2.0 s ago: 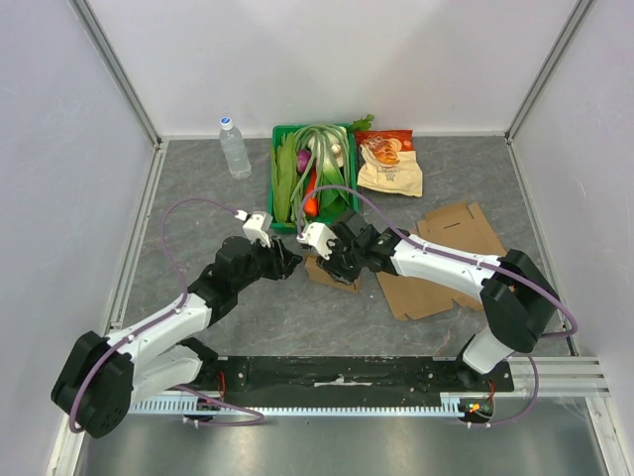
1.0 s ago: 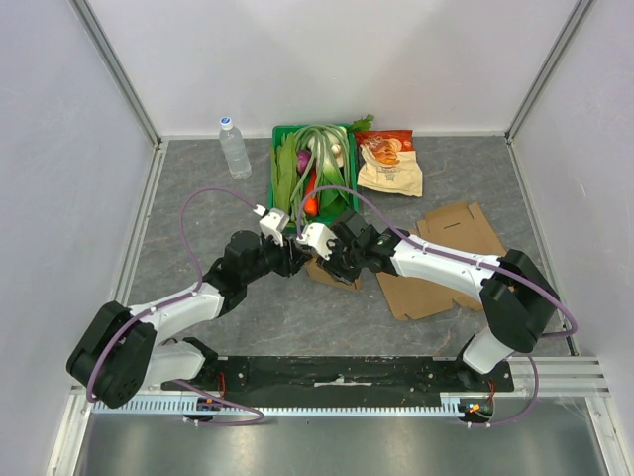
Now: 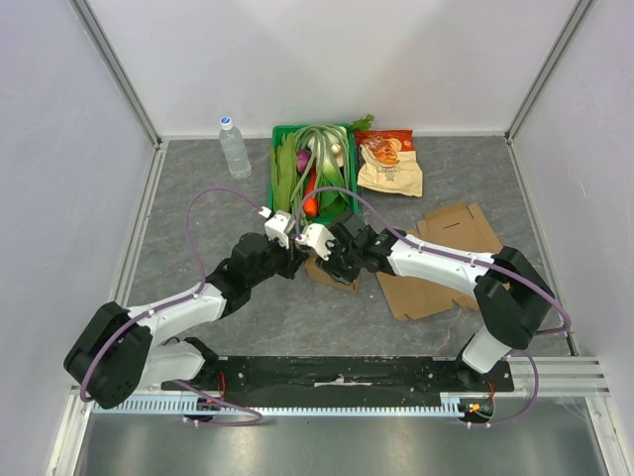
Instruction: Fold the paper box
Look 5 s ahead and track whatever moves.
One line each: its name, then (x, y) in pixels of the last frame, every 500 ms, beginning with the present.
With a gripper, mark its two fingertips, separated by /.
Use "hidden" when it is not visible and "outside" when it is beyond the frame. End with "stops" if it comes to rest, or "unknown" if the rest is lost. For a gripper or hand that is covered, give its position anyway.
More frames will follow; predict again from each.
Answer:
robot's right gripper: (334, 278)/(338, 270) (331, 277)/(334, 269) (330, 278)/(334, 268) (331, 270)/(346, 250) (326, 268)/(342, 251) (328, 266)/(346, 250) (362, 252)/(370, 247) (357, 263)/(363, 258) (360, 262)/(362, 261) (361, 260)/(361, 260) (356, 265)/(356, 265)

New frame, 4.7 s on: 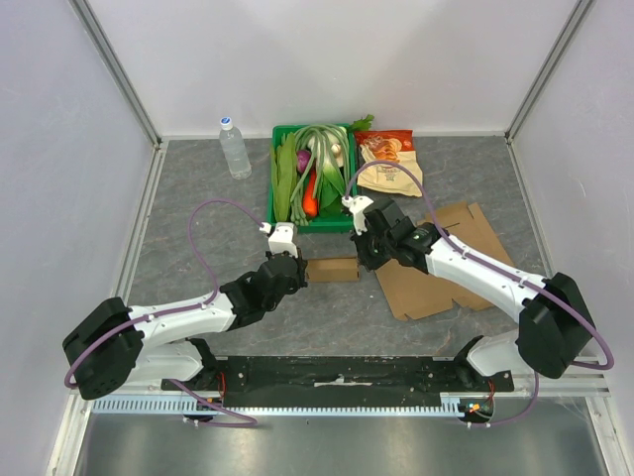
robot's right gripper: (358, 261)/(358, 261) (354, 266)/(354, 266) (355, 268)/(356, 268) (351, 260)/(360, 257) (356, 262)/(358, 261) (354, 266)/(354, 266) (353, 274)/(359, 272) (342, 277)/(360, 252) (341, 277)/(353, 247) (337, 286)/(341, 258) (332, 286)/(333, 270)

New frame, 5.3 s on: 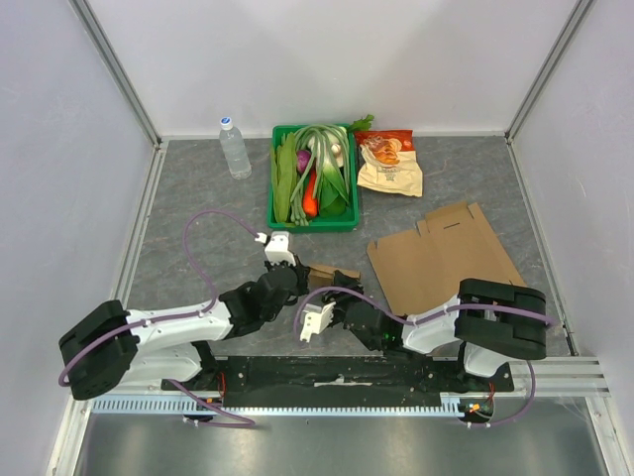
robot's left gripper: (307, 268)/(308, 268) (279, 265)/(297, 265) (298, 260)/(314, 256) (305, 262)/(314, 259) (307, 262)/(313, 260) (307, 261)/(313, 259) (306, 262)/(313, 259) (306, 262)/(312, 259) (305, 261)/(312, 259) (293, 258)/(304, 254) (301, 265)/(307, 263)
robot's right gripper: (333, 280)/(334, 271) (332, 279)/(334, 272) (331, 278)/(333, 271) (331, 279)/(333, 270) (335, 285)/(342, 263) (361, 241)/(391, 228) (358, 276)/(374, 282) (347, 273)/(359, 279) (348, 282)/(354, 286) stops

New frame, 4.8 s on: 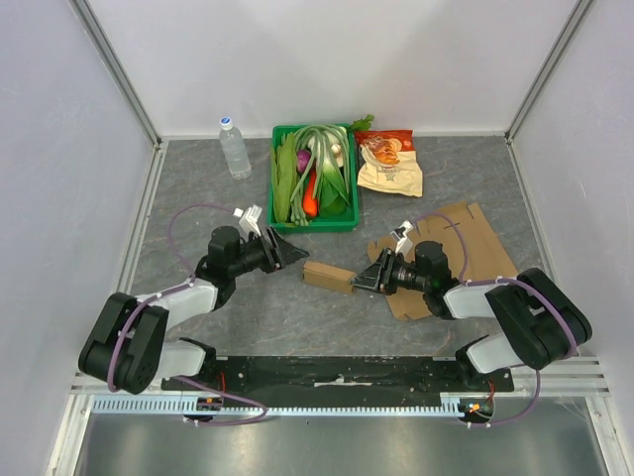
small brown cardboard box: (329, 277) (330, 277) (326, 279) (324, 281) (307, 286) (276, 295) (245, 304) (234, 301) (224, 297) (220, 296) (219, 295)
flat cardboard box blank: (445, 262) (445, 262) (445, 262) (445, 262) (445, 262) (445, 262) (445, 262) (445, 262) (445, 262) (445, 262) (424, 266)
robot's left gripper: (298, 256)/(307, 253) (303, 269)/(307, 268) (298, 272)/(300, 272) (274, 265)/(286, 262) (273, 281)/(288, 279) (245, 266)/(261, 262) (283, 294)/(293, 292) (254, 298)/(265, 292) (265, 272)/(285, 266) (367, 285)/(384, 281) (389, 283)/(393, 280)
robot's right gripper: (351, 281)/(355, 283) (351, 280)/(355, 283) (347, 280)/(352, 280) (355, 302)/(373, 299) (340, 282)/(351, 283) (254, 270)/(262, 269) (370, 229)/(389, 233) (387, 252)/(408, 255) (432, 251)/(453, 264) (446, 234)/(467, 250) (448, 224)/(469, 239)

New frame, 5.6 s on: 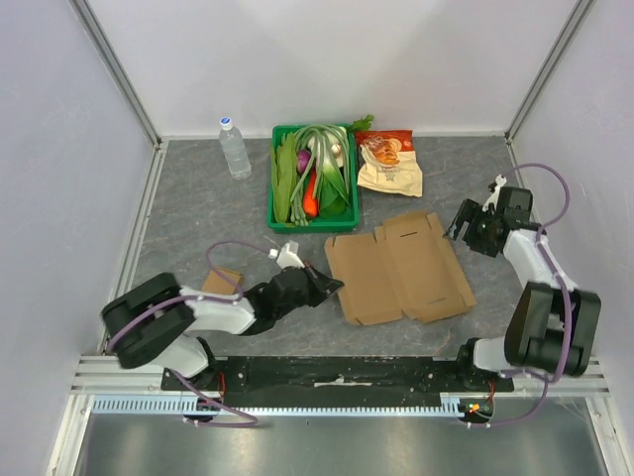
flat cardboard box blank: (399, 271) (371, 282) (369, 277) (361, 281) (347, 281) (343, 283) (339, 283) (337, 271) (341, 261) (342, 258) (350, 259)
robot's left gripper: (342, 283)/(342, 283) (310, 300)/(310, 300) (294, 289)/(310, 286) (310, 230)/(335, 237) (316, 183)/(327, 188) (330, 213)/(331, 213) (337, 213)/(340, 216) (320, 197)/(329, 205) (274, 223)/(281, 223) (290, 228)/(291, 228) (305, 239)/(306, 239)
robot's right gripper: (446, 235)/(470, 246) (414, 243)/(423, 247) (402, 238)/(402, 238) (377, 228)/(377, 228) (353, 227)/(353, 227) (343, 232)/(343, 232) (334, 226)/(334, 226) (338, 216)/(338, 216) (353, 206)/(353, 206) (353, 205)/(353, 205) (351, 200)/(351, 200)

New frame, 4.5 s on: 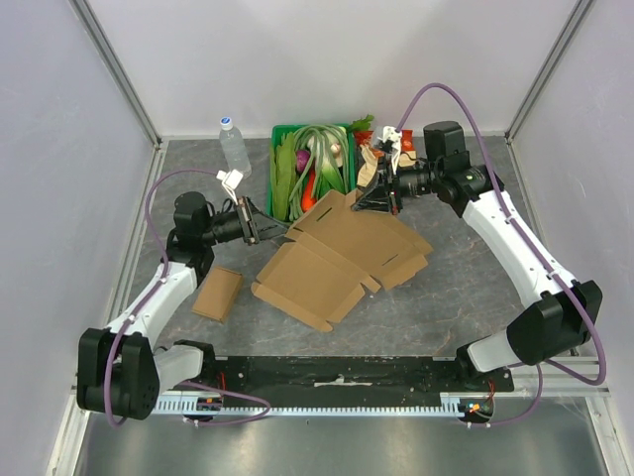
flat cardboard box blank: (342, 258) (351, 259) (349, 270) (349, 276) (352, 277) (357, 281) (350, 292) (340, 312) (331, 320) (334, 304) (339, 302)
robot's left gripper: (291, 229)/(291, 229) (305, 239)/(306, 239) (277, 235)/(287, 236) (304, 220)/(316, 226) (296, 215)/(308, 218) (303, 223)/(303, 223) (297, 236)/(297, 236) (293, 245)/(293, 245) (285, 260)/(293, 260) (298, 242)/(303, 244) (308, 240)/(313, 242)
robot's right gripper: (353, 205)/(353, 205) (351, 200)/(351, 200) (344, 214)/(344, 214) (337, 220)/(337, 220) (336, 222)/(336, 222) (338, 219)/(339, 217) (340, 234)/(340, 234) (334, 241)/(334, 241) (331, 257)/(331, 257) (331, 243)/(331, 243) (334, 244)/(334, 244)

